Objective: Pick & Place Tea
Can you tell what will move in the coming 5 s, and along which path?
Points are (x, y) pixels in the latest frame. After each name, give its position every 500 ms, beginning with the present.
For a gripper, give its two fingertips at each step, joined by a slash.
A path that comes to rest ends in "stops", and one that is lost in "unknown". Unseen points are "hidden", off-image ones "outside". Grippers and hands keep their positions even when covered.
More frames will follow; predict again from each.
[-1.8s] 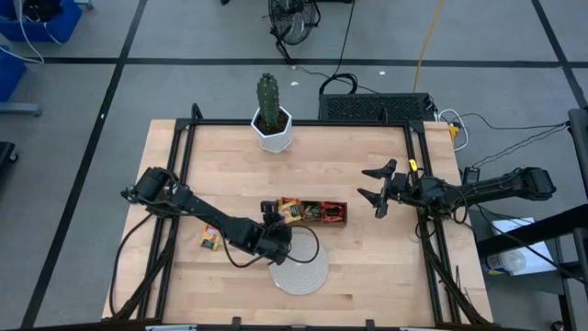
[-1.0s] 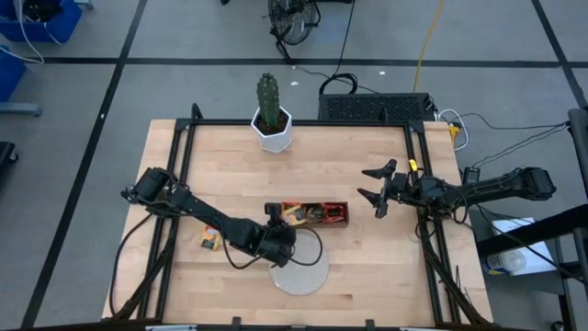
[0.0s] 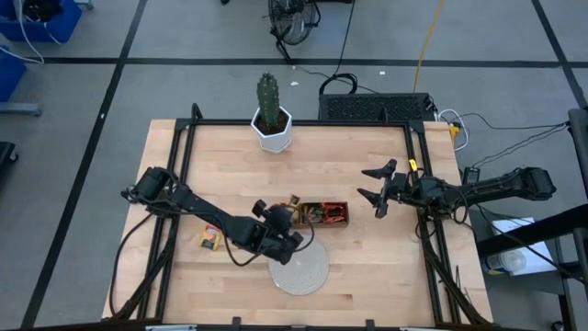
robot's left gripper: (294, 213)/(294, 213) (292, 211)/(292, 211) (295, 215)/(295, 215) (293, 214)/(299, 221) (297, 213)/(305, 225) (290, 212)/(294, 221) (295, 223)/(295, 223) (290, 226)/(290, 226) (291, 226)/(291, 226) (287, 220)/(287, 220) (285, 217)/(285, 217)

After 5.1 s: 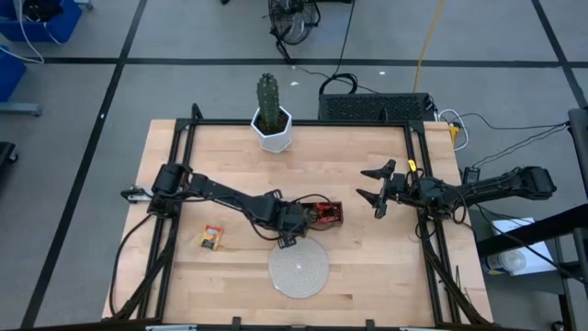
yellow tea packet: (211, 237) hidden hidden hidden (235, 211) hidden hidden (224, 224) (235, 250) hidden hidden
robot's left gripper: (286, 217)/(286, 218) (256, 220)/(257, 223) (201, 235)/(217, 241) (192, 245)/(206, 248) (226, 217)/(237, 221) (223, 197)/(234, 203) (227, 188)/(237, 196) (225, 211)/(234, 219) (222, 237)/(233, 242) (246, 258)/(251, 266) (235, 244)/(236, 255)

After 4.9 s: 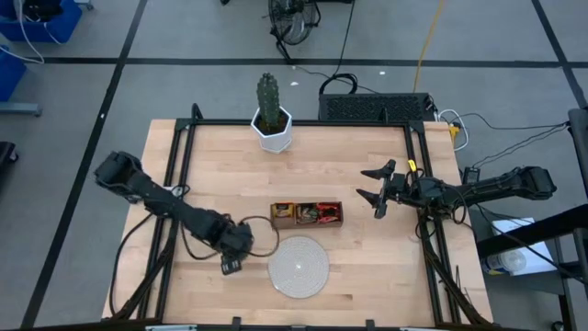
robot's left gripper: (232, 245)/(235, 257) (231, 241)/(231, 253) (238, 247)/(238, 257) (258, 243)/(258, 244) (294, 212)/(295, 213) (292, 211)/(292, 212) (287, 208)/(287, 209) (289, 208)/(289, 209) (288, 207)/(295, 213) (291, 206)/(299, 216) (271, 196)/(276, 210)

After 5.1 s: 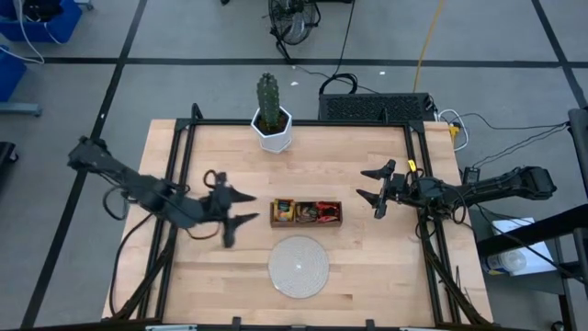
robot's left gripper: (263, 199)/(266, 214) (244, 195)/(244, 208) (234, 191)/(234, 204) stops
robot's right gripper: (356, 190)/(360, 174) (356, 190)/(360, 174) (356, 190)/(360, 174) (356, 190)/(360, 174) (364, 196)/(364, 179) (371, 207)/(368, 190) stops

